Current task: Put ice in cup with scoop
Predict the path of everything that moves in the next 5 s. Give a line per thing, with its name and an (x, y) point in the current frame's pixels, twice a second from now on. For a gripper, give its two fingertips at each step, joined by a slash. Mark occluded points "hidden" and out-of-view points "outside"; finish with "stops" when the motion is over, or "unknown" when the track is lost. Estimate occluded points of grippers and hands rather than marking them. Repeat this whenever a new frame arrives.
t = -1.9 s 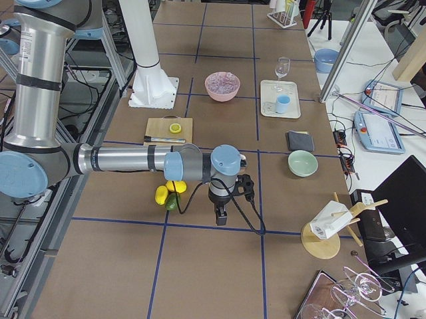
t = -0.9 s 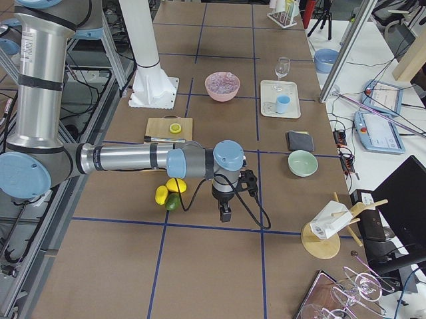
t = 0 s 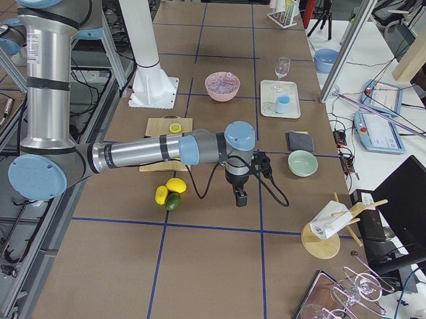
robot's left gripper: outside outside (263, 0)/(255, 5) (254, 27)/(242, 29) (244, 47)/(231, 47) (234, 64)/(221, 64) (226, 78)/(213, 77) (227, 80)/(213, 80) stops
robot's right gripper: (232, 184)/(238, 204) (238, 178)/(244, 199) (240, 177)/(246, 197) (239, 176)/(246, 196) (239, 175)/(245, 195) (239, 174)/(245, 194) (238, 174)/(245, 194) (238, 173)/(245, 193) (235, 159)/(241, 178) (223, 145)/(226, 162) (212, 146)/(212, 162)

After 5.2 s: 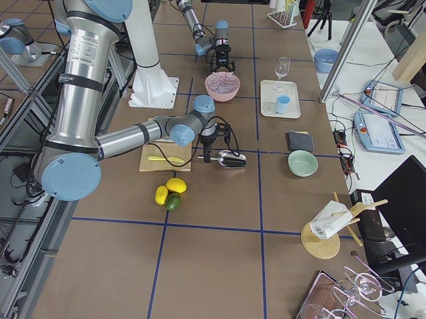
metal scoop: (227, 159) (227, 159) (227, 159) (231, 149) (234, 138) (233, 127) (228, 114) (223, 101) (219, 91) (216, 82) (211, 85)
robot's right gripper: (210, 147)/(209, 162) (205, 148)/(205, 162) (205, 152)/(204, 164) (207, 157)/(206, 160) (212, 147)/(213, 150) (218, 139)/(221, 141) (216, 130)/(219, 132) (211, 112)/(215, 114) (206, 95)/(209, 96) (203, 86)/(206, 87) (199, 86)/(202, 87)

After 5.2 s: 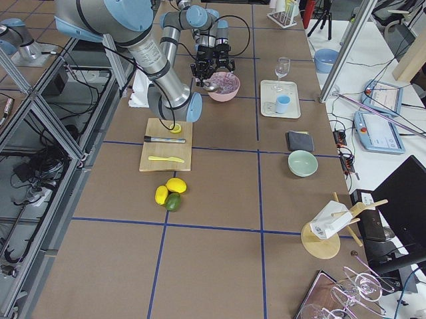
metal scoop: (209, 86) (209, 86) (210, 86) (211, 85) (213, 84) (216, 83) (218, 83) (220, 84) (220, 84) (222, 81) (226, 75)
robot's right gripper: (198, 87)/(201, 88) (195, 88)/(199, 88) (198, 89)/(201, 90) (200, 89)/(204, 90) (202, 90)/(206, 91) (205, 88)/(208, 88) (207, 89)/(210, 89) (208, 90)/(211, 90) stops

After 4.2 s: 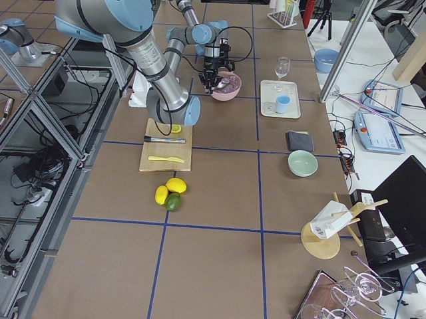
metal scoop: (220, 84) (223, 78) (227, 72) (241, 76) (259, 83) (272, 91) (276, 96) (278, 100) (276, 99) stops
robot's right gripper: (207, 93)/(210, 94) (207, 95)/(210, 95) (210, 89)/(213, 90) (223, 83)/(225, 85) (240, 90)/(242, 92) (257, 105)/(260, 106) (262, 108)/(265, 109) (262, 106)/(265, 107) (261, 102)/(265, 104) stops

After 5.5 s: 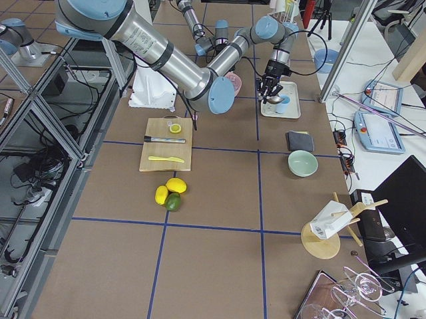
metal scoop: (274, 100) (266, 106) (257, 112) (247, 119) (239, 130) (231, 142) (228, 148) (226, 152) (226, 152) (226, 152) hidden
robot's left gripper: (230, 78)/(216, 78) (230, 78)/(216, 78) (230, 78)/(216, 78) (231, 77)/(217, 78) (231, 77)/(217, 77) (231, 77)/(217, 77) (231, 77)/(217, 77) (231, 77)/(217, 77) (232, 76)/(219, 77) (235, 73)/(221, 74) (240, 67)/(227, 67)
robot's right gripper: (260, 102)/(263, 104) (255, 106)/(258, 108) (236, 115)/(239, 117) (220, 122)/(222, 125) (213, 133)/(213, 136) (206, 143)/(205, 147) (203, 148)/(202, 151) (204, 143)/(202, 152) (216, 136)/(214, 150) (228, 143)/(230, 159) (229, 167)/(236, 185)

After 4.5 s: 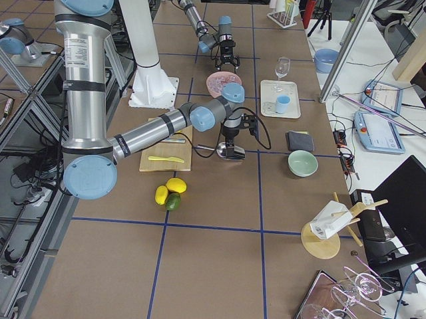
robot's left gripper: (235, 73)/(221, 74) (240, 67)/(227, 68) (254, 55)/(241, 57) (266, 36)/(256, 41) (269, 6)/(262, 12) outside outside stops
robot's right gripper: (228, 142)/(230, 158) (229, 166)/(236, 185) (212, 183)/(216, 206) (216, 189)/(218, 212) (221, 186)/(222, 208) (223, 184)/(225, 206) (228, 181)/(230, 203) (225, 183)/(228, 205) stops

